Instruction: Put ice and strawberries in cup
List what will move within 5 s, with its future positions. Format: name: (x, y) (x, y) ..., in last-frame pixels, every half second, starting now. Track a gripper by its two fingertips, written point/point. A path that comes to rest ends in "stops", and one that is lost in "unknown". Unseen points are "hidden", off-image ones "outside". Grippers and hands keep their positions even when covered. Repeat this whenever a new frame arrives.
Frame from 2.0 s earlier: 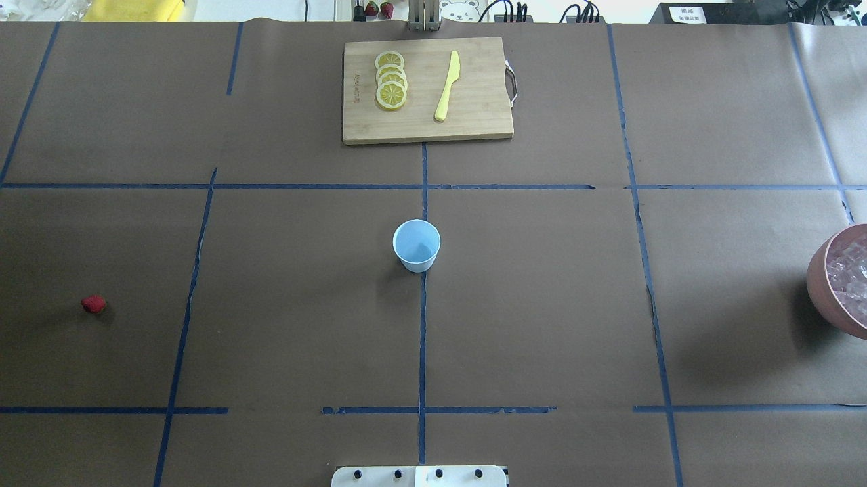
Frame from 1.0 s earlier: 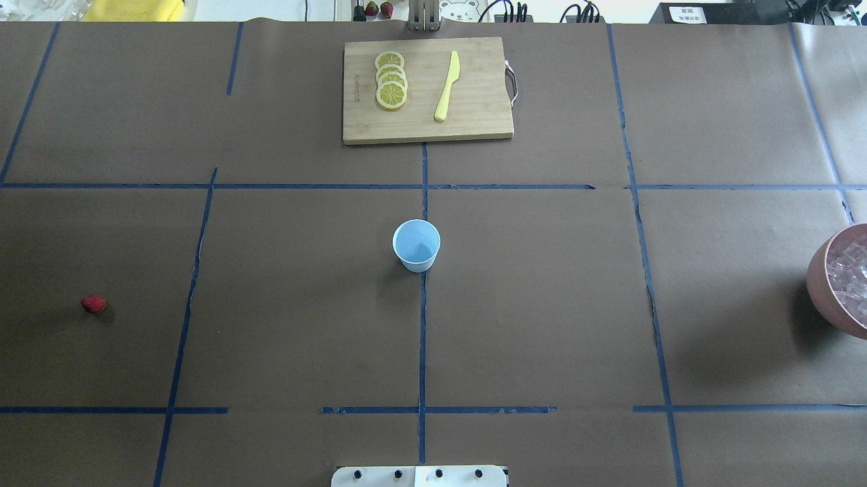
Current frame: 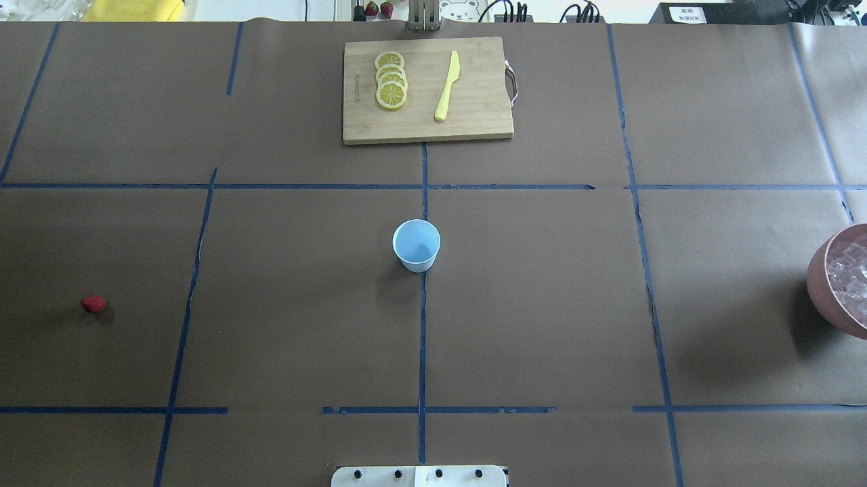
robot's right gripper: outside outside outside (864, 281)/outside (863, 285)/outside (855, 289)/outside (859, 293)/outside (863, 293)/outside outside (863, 273)/outside (742, 202)/(756, 212)

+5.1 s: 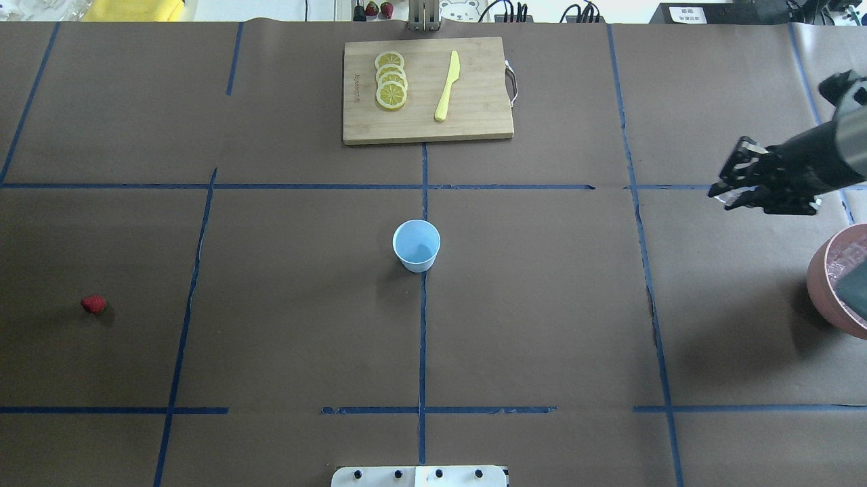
clear ice cube: (722, 198) (575, 206) (432, 216) (420, 238) (412, 253) stops
robot's right gripper: (710, 194)/(724, 204) (524, 183)/(538, 194) (430, 211)/(443, 221) (415, 223)/(428, 234) (409, 210)/(442, 237) (544, 153)/(580, 183) (776, 195)/(821, 215) outside outside outside outside

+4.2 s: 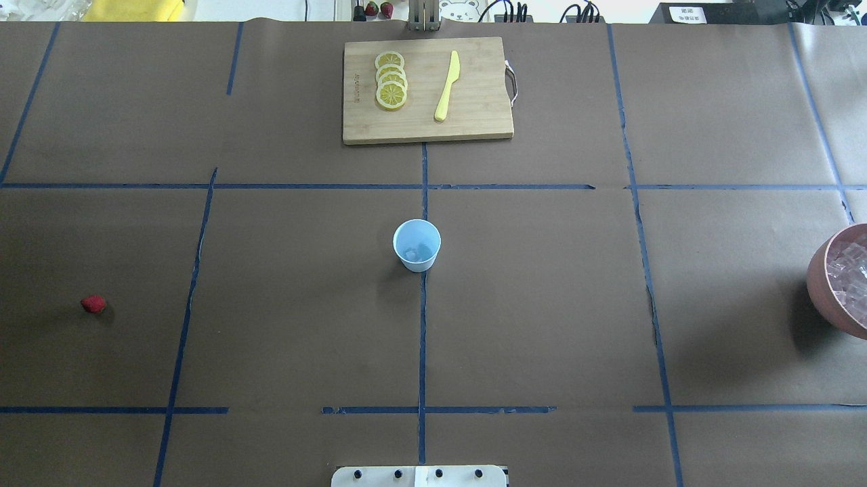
clear ice cube: hidden hidden hidden hidden hidden hidden hidden hidden (584, 213) (450, 227) (427, 231)
robot's right gripper: outside outside outside outside outside outside outside (764, 233)/(776, 234) (577, 208)/(589, 214) (442, 223)/(453, 229) (418, 229)/(429, 236)

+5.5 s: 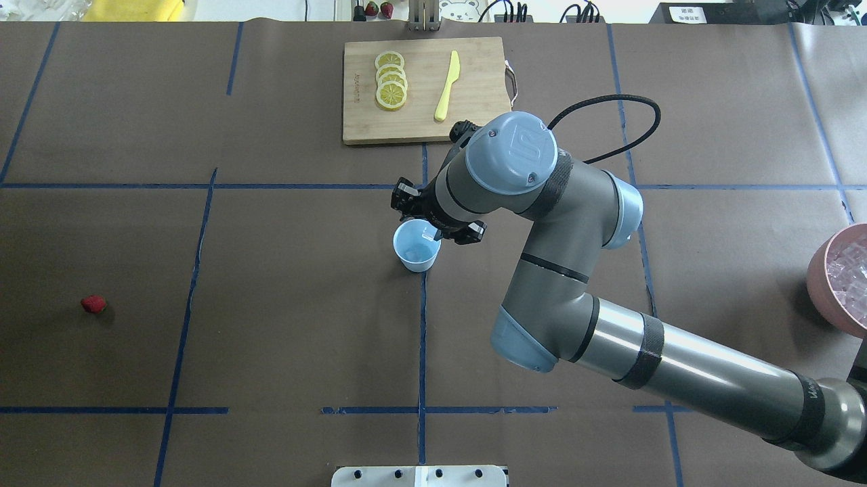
clear ice cube: (429, 234) (421, 250) stops
clear ice cube: hidden hidden hidden hidden hidden hidden hidden hidden hidden (864, 276) (859, 259)
robot's right gripper: (408, 218)/(435, 233) (402, 211)/(443, 234) (496, 175)/(535, 200) (673, 200)/(717, 215) (855, 249)/outside outside outside (856, 273)/outside (860, 274)/outside (865, 271)/outside (863, 257)/outside

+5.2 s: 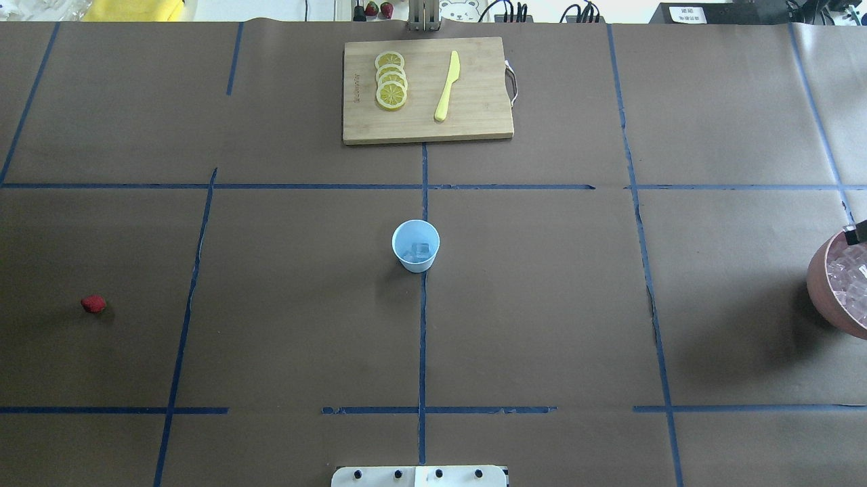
clear ice cube: (855, 248) (694, 240) (533, 233) (439, 232) (424, 241) (413, 248) stops
robot's left gripper: outside outside outside outside outside outside outside (29, 249)/(76, 259) (46, 277)/(96, 285) (63, 300)/(111, 308) (74, 302)/(120, 311)
robot's right gripper: (851, 241)/(864, 240) (709, 203)/(721, 206) (516, 218)/(528, 224) (413, 222)/(424, 228) (410, 226)/(422, 232) (398, 220)/(438, 242) (470, 171)/(516, 200) (632, 136)/(680, 164) (668, 137)/(716, 163) stops

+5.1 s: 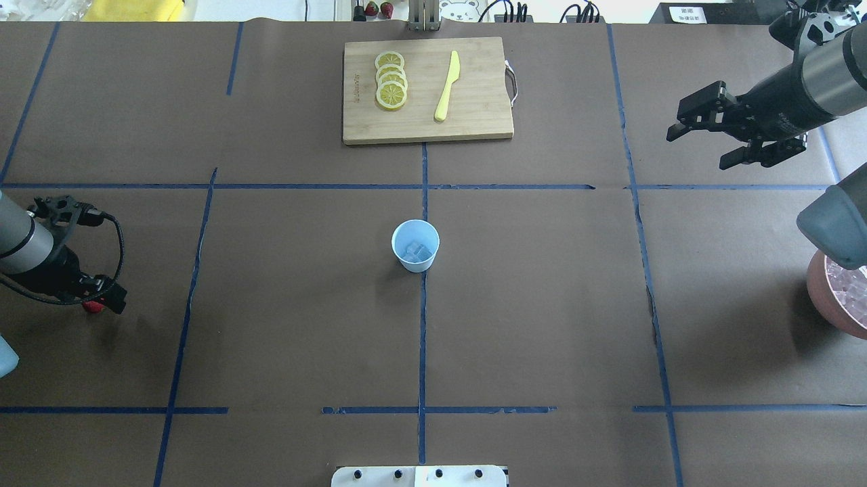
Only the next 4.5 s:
red strawberry: (93, 304) (93, 304) hidden hidden hidden (408, 241) (414, 249) stops
robot's left gripper: (75, 301)/(121, 310) (81, 301)/(121, 310) (97, 304)/(114, 307) (147, 276)/(162, 279) (298, 232)/(315, 231) (399, 242)/(417, 239) (408, 253)/(426, 250) (396, 241)/(430, 236) (318, 200)/(357, 192) (140, 154)/(182, 155)
robot's right gripper: (669, 138)/(718, 163) (668, 136)/(717, 162) (669, 136)/(718, 162) (669, 137)/(718, 163) (671, 138)/(720, 164) (671, 139)/(720, 164) (671, 139)/(720, 165) (672, 139)/(721, 165) (709, 128)/(758, 153) (825, 147)/outside

